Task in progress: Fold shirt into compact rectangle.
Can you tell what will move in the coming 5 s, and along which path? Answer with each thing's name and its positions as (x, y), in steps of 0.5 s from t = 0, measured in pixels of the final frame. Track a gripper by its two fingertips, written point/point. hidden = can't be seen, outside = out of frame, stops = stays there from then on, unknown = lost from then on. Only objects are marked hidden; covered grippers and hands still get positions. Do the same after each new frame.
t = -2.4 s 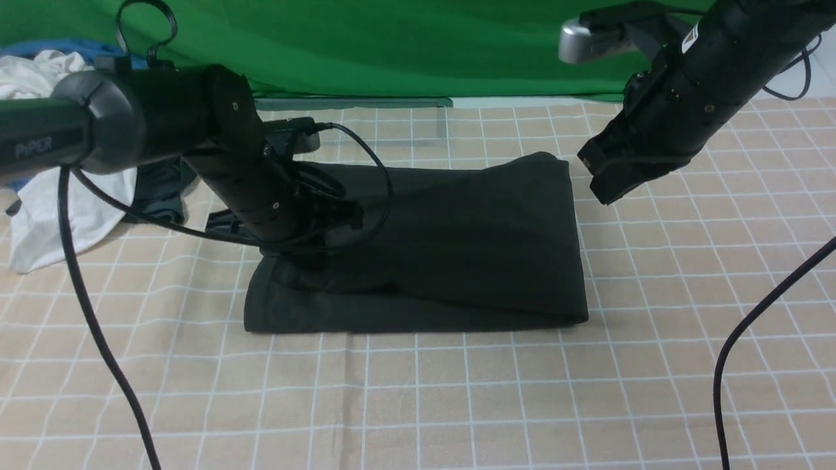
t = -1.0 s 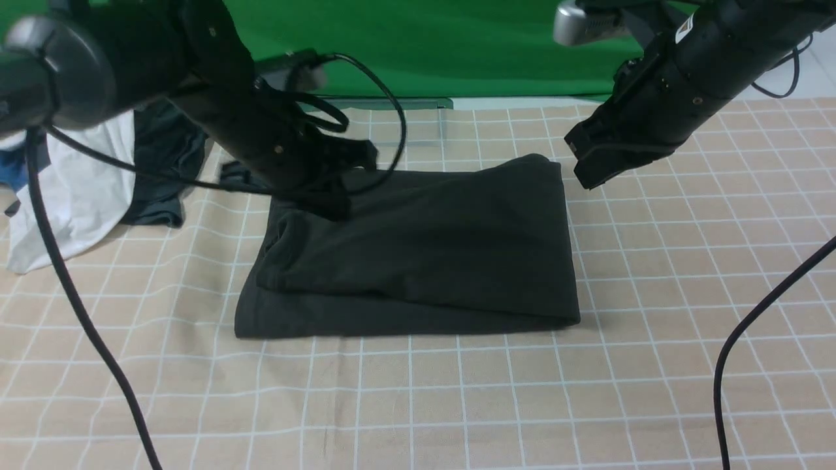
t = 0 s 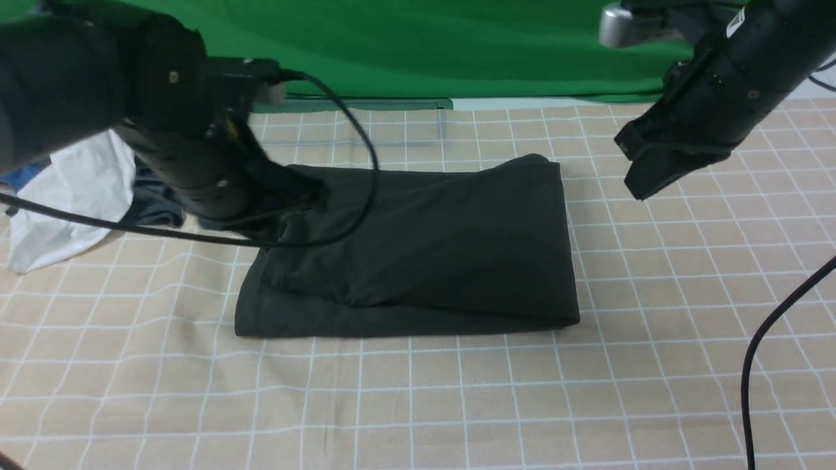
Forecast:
dark folded shirt: (417, 251) (417, 251) (417, 251) (417, 251) (417, 251) (429, 257) (444, 265) (458, 303) (458, 324) (457, 341) (457, 341)
robot's left gripper: (269, 240)/(271, 240) (243, 338)/(245, 338) (235, 318)/(237, 318) (230, 329)/(282, 328) (263, 332)/(268, 332) (259, 317)/(264, 317) (271, 319)/(276, 319) (274, 413)/(279, 412) (221, 388)/(261, 392) (153, 268)/(155, 269) (0, 305)/(3, 306)
robot's right gripper: (631, 187)/(635, 186) (601, 267)/(644, 257) (544, 298)/(592, 285) (539, 293)/(587, 280) (538, 290)/(586, 277) (539, 318)/(574, 309) (602, 301)/(608, 298) (646, 408)/(660, 402) (680, 337)/(691, 330) outside outside

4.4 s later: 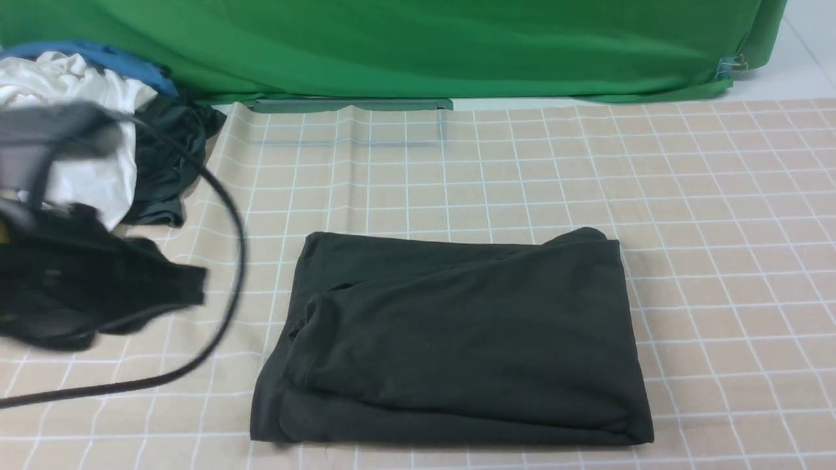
robot's left gripper: (185, 303)/(187, 303) (9, 315)/(11, 315) outside/(1, 287) outside (12, 357)/(15, 358) (41, 401)/(44, 401) stops

